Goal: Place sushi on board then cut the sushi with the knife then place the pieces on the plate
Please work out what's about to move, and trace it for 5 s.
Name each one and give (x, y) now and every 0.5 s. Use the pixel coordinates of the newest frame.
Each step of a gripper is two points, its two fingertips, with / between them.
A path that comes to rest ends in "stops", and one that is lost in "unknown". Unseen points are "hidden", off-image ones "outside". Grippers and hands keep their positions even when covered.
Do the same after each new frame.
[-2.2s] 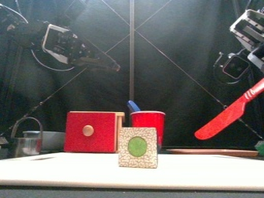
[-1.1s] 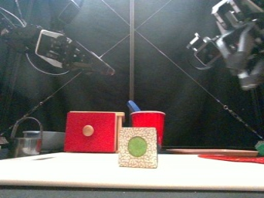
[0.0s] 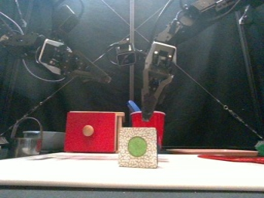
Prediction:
sushi piece with green centre: hidden hidden hidden (172, 122) (179, 127) (187, 134) (189, 138) (187, 141) (186, 144) stops
robot's left gripper: (111, 76)/(107, 74) (101, 84)/(95, 83) (94, 81)/(88, 79) (93, 82)/(87, 80) (93, 82)/(88, 80) (95, 82)/(90, 80) (95, 83)/(90, 81) (91, 87)/(85, 86) (89, 89)/(83, 88) (89, 89)/(84, 88) (93, 88)/(88, 86)
robot's right gripper: (146, 107)/(145, 117) (137, 121)/(138, 128) (145, 136)/(144, 140) (158, 123)/(158, 128) (187, 109)/(189, 115) (183, 128)/(190, 133) (184, 131)/(194, 133) (177, 136)/(187, 137) (176, 136)/(190, 138) (175, 92)/(185, 102) (149, 101)/(151, 113)

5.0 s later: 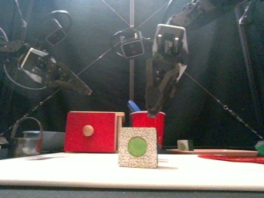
sushi piece with red centre: hidden hidden hidden hidden (182, 134) (216, 124) (206, 132) (203, 140) (200, 145) stops
robot's left gripper: (93, 88)/(88, 86) (93, 88)/(88, 87) (91, 91)/(86, 89) (90, 92)/(86, 90) (89, 93)/(85, 91) (90, 93)/(85, 92) (90, 92)/(86, 91) (90, 93)/(85, 92) (89, 94)/(85, 92) (92, 91)/(88, 89) (90, 93)/(86, 91)
robot's right gripper: (149, 101)/(151, 113) (138, 116)/(140, 125) (141, 125)/(143, 132) (144, 138)/(146, 142) (173, 118)/(174, 123) (220, 122)/(226, 125) (197, 134)/(207, 136) (191, 141)/(205, 143) (194, 117)/(208, 122) (166, 86)/(174, 102) (137, 112)/(142, 122)

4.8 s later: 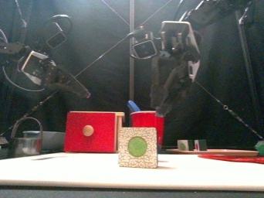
sushi piece with red centre: hidden hidden hidden (191, 116) (217, 132) (214, 143) (214, 145) stops
sushi piece with green centre: (138, 148) (138, 148) (138, 148) (138, 148) (138, 148) (138, 148) (138, 148) (138, 148) (138, 148) (140, 147) (149, 144)
robot's left gripper: (91, 91)/(87, 89) (88, 95)/(84, 94) (88, 95)/(84, 94) (88, 95)/(84, 93) (88, 96)/(83, 95) (85, 98)/(80, 98) (83, 99)/(77, 99) (83, 100)/(77, 99) (86, 96)/(81, 95) (92, 90)/(88, 87) (92, 92)/(89, 90)
robot's right gripper: (145, 104)/(151, 115) (135, 118)/(140, 127) (140, 137)/(144, 140) (199, 115)/(203, 120) (209, 132)/(219, 134) (205, 141)/(217, 141) (206, 142)/(217, 143) (206, 134)/(223, 135) (176, 90)/(185, 103) (140, 95)/(146, 111) (138, 109)/(144, 126)

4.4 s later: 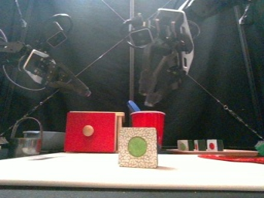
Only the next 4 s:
sushi piece with green centre: (138, 148) (147, 144) (156, 141) (165, 138) (227, 130) (233, 133) (230, 145) stops
robot's left gripper: (92, 89)/(88, 87) (92, 91)/(89, 89) (92, 93)/(89, 91) (91, 94)/(87, 92) (89, 96)/(85, 95) (89, 96)/(86, 95) (89, 95)/(86, 94) (89, 95)/(85, 93) (92, 92)/(89, 90)
robot's right gripper: (142, 89)/(149, 105) (137, 101)/(143, 120) (135, 134)/(140, 143) (166, 124)/(170, 131) (232, 127)/(241, 127) (223, 134)/(233, 135) (220, 141)/(231, 142) (219, 138)/(235, 139) (198, 82)/(206, 95)

